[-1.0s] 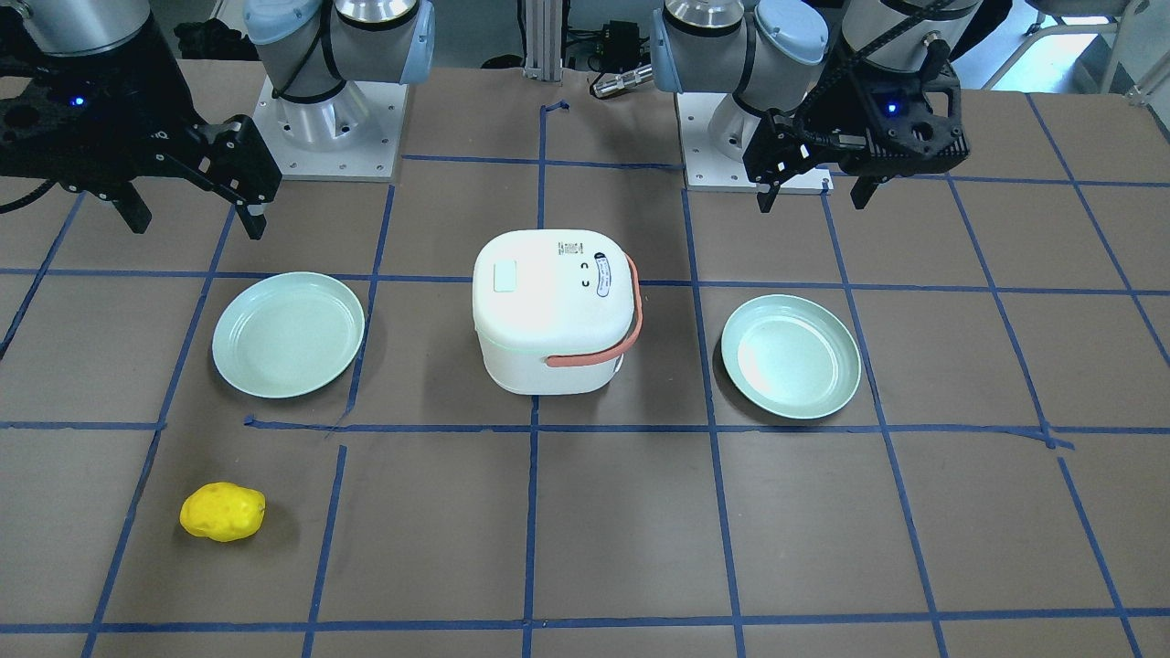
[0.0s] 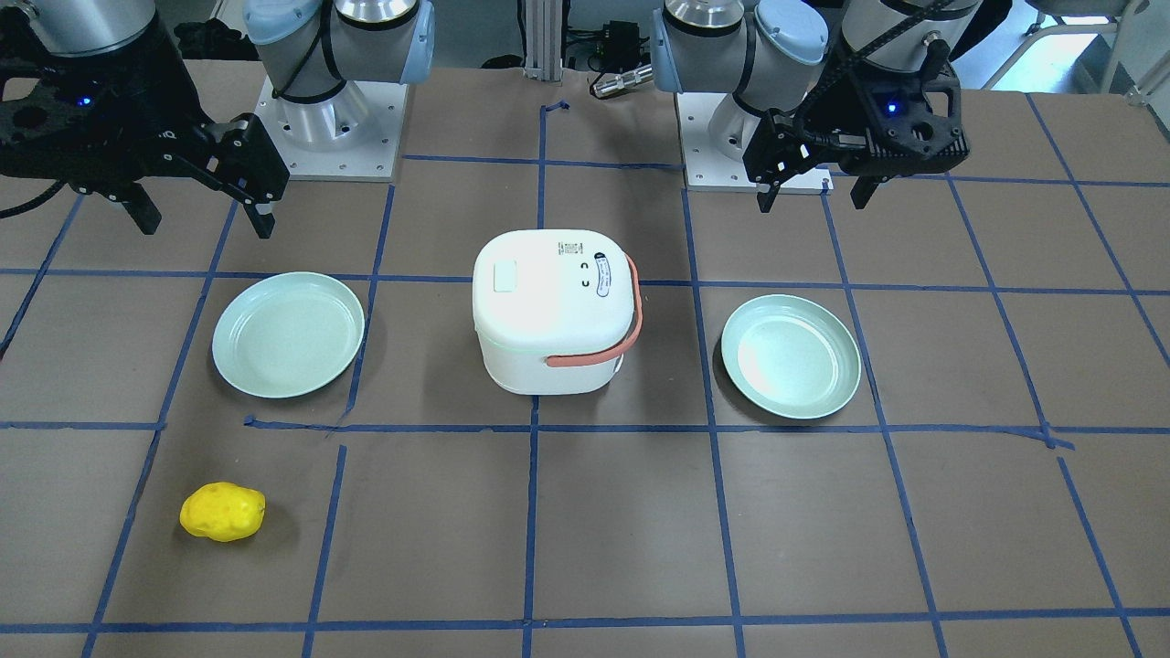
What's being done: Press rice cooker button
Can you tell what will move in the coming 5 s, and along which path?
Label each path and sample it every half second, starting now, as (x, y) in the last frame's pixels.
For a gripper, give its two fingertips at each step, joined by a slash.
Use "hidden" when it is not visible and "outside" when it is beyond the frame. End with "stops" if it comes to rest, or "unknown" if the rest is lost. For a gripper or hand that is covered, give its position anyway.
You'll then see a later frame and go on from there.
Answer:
white rice cooker lid: (552, 285) (552, 285) (552, 285) (552, 285) (552, 285) (552, 285) (552, 285) (552, 285) (552, 285) (552, 285) (573, 271)
robot's right gripper: (263, 232)/(158, 226) (265, 231)/(159, 226) (271, 232)/(169, 227) (309, 238)/(282, 239) (416, 239)/(416, 239) (471, 245)/(471, 245) (499, 256)/(499, 256) (502, 266)/(501, 266) (499, 275)/(499, 275) (501, 286)/(500, 286) (508, 271)/(468, 273)

